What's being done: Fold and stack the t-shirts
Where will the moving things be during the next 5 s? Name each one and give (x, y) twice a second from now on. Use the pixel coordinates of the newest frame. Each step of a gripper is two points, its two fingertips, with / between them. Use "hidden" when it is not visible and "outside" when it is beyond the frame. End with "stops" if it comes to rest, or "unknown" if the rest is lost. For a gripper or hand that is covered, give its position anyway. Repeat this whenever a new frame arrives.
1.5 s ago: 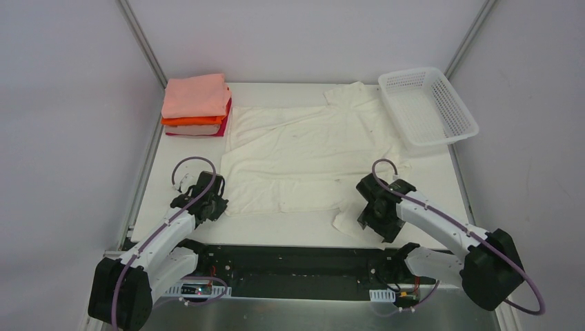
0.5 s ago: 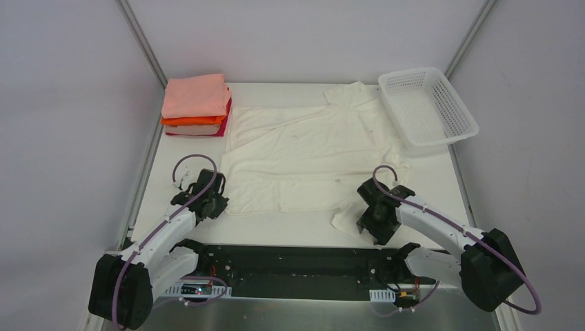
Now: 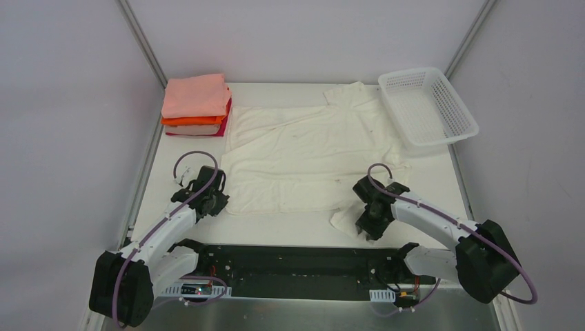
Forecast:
left gripper: (229, 197)/(227, 200) (228, 195)/(225, 199) (226, 194)/(224, 198) (224, 192)/(222, 197) (222, 177)/(221, 181) (222, 170)/(220, 174) (224, 167)/(221, 173) (234, 167)/(220, 177) (244, 166)/(220, 182) (252, 166)/(219, 186) (251, 173)/(217, 191)
right gripper: (358, 232)/(368, 240) (359, 220)/(367, 226) (360, 209)/(365, 212) (361, 197)/(364, 199) (358, 172)/(361, 173) (359, 158)/(362, 160) (358, 153)/(363, 156) (352, 156)/(362, 163) (345, 159)/(361, 171) (338, 157)/(359, 174) (329, 127)/(349, 146)

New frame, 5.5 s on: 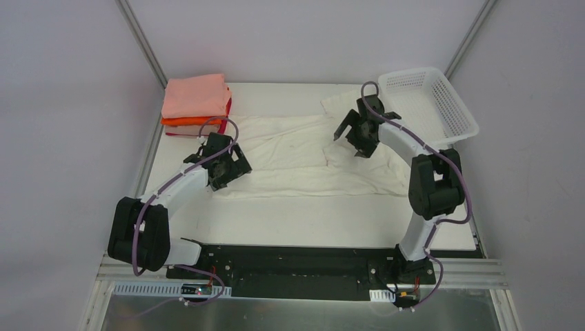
cream t-shirt: (317, 153) (317, 153) (317, 153) (319, 154) (318, 174) (317, 185) stops
left gripper: (250, 171)/(216, 190) (252, 175)/(218, 191) (253, 174)/(218, 190) (254, 175)/(220, 192) (248, 195)/(215, 219) (236, 209)/(203, 237) (240, 148)/(203, 172) (234, 141)/(208, 155) (230, 146)/(218, 152) (230, 145)/(226, 148) (229, 141)/(227, 142)
right gripper: (334, 139)/(356, 155) (336, 120)/(357, 136) (345, 125)/(368, 141) (364, 169)/(383, 189) (370, 192)/(388, 215) (380, 196)/(397, 225) (360, 145)/(383, 164) (352, 123)/(375, 138) (349, 112)/(371, 126) (347, 110)/(368, 123) (345, 106)/(367, 116)

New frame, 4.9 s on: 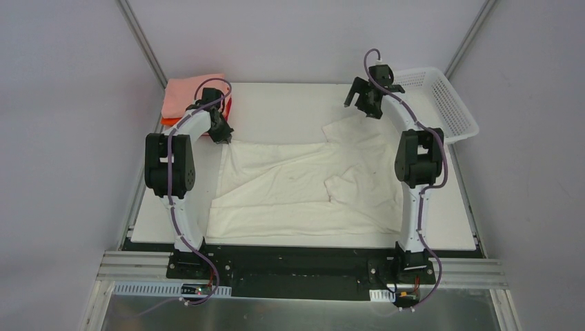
cream t-shirt: (317, 185) (316, 184) (316, 184) (316, 184) (316, 184) (316, 184) (316, 185) (316, 186) (315, 192) (314, 196) (314, 199)
left gripper: (229, 142)/(227, 143) (229, 138)/(227, 139) (228, 139)/(225, 140) (227, 140)/(224, 141) (227, 140)/(224, 141) (227, 140)/(224, 141) (227, 141)/(225, 142) (225, 146)/(223, 148) (222, 157)/(220, 158) (218, 167)/(216, 169) (218, 175)/(211, 183)
right gripper: (345, 105)/(367, 116) (344, 110)/(365, 117) (345, 112)/(361, 115) (341, 115)/(351, 115) (351, 116)/(359, 117) (353, 120)/(356, 120) (353, 124)/(357, 125) (361, 130)/(364, 132) (373, 140)/(376, 142) (382, 151)/(385, 153) (383, 162)/(389, 168)

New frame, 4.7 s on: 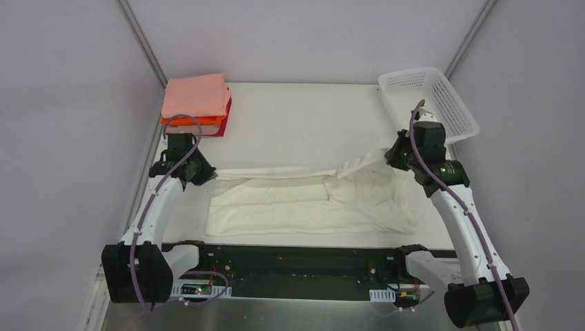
cream t-shirt: (314, 198) (313, 199) (312, 200) (311, 201) (311, 201) (311, 201) (311, 201) (311, 201) (309, 198) (306, 193) (302, 182)
left gripper: (218, 175)/(215, 176) (219, 176)/(207, 188) (220, 177)/(198, 200) (226, 174)/(194, 206) (243, 180)/(209, 202) (252, 183)/(217, 199) (250, 181)/(215, 198) (250, 180)/(214, 198) (250, 182)/(215, 200) (252, 187)/(217, 205) (265, 196)/(230, 214)
right gripper: (385, 156)/(388, 159) (381, 168)/(391, 176) (378, 179)/(395, 192) (371, 186)/(395, 204) (348, 192)/(371, 205) (338, 208)/(361, 220) (345, 201)/(369, 216) (352, 197)/(377, 213) (353, 198)/(376, 216) (344, 172)/(364, 192) (327, 140)/(345, 159)

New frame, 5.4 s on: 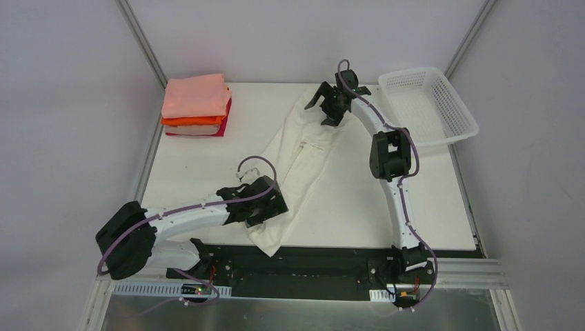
cream t-shirt: (297, 166) (291, 164) (289, 164) (289, 164) (289, 164) (289, 165) (289, 166) (288, 170) (289, 153) (288, 146) (288, 143)
left gripper: (287, 209)/(250, 226) (318, 209)/(282, 220) (305, 201)/(289, 213) (264, 193)/(259, 219) (260, 229)/(235, 237) (257, 234)/(251, 237) (256, 237)/(253, 238) (258, 244)/(255, 246) (267, 203)/(264, 205) (265, 173)/(262, 176) (263, 148)/(260, 150)
right gripper: (305, 108)/(322, 124) (287, 95)/(299, 112) (295, 88)/(309, 104) (316, 120)/(336, 134) (320, 209)/(341, 221) (315, 232)/(330, 241) (318, 241)/(322, 242) (318, 246)/(321, 247) (315, 200)/(317, 203) (314, 174)/(315, 176) (313, 151)/(315, 154)

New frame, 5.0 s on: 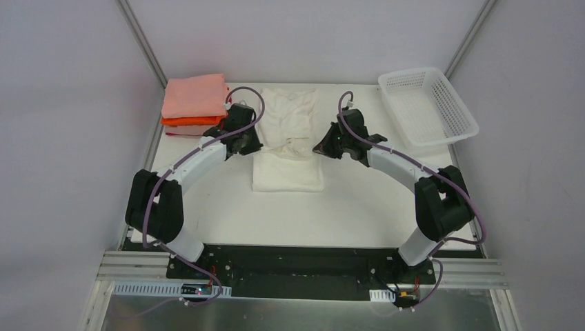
cream t-shirt: (288, 143) (288, 141) (288, 140) (288, 140) (288, 140) (288, 145) (286, 165) (288, 176) (287, 176) (289, 174) (289, 172)
left gripper: (262, 145)/(260, 148) (262, 140)/(257, 145) (262, 147)/(234, 157) (260, 167)/(227, 181) (260, 182)/(240, 191) (260, 187)/(257, 189) (251, 200)/(250, 202) (248, 193)/(246, 195) (253, 165)/(251, 166) (257, 155)/(255, 157) (261, 146)/(259, 149)
right gripper: (313, 149)/(314, 152) (311, 143)/(314, 146) (312, 147)/(326, 158) (314, 167)/(329, 179) (314, 183)/(323, 190) (317, 191)/(320, 194) (317, 211)/(320, 214) (321, 214)/(323, 216) (324, 180)/(327, 183) (326, 166)/(328, 168) (326, 154)/(329, 156)

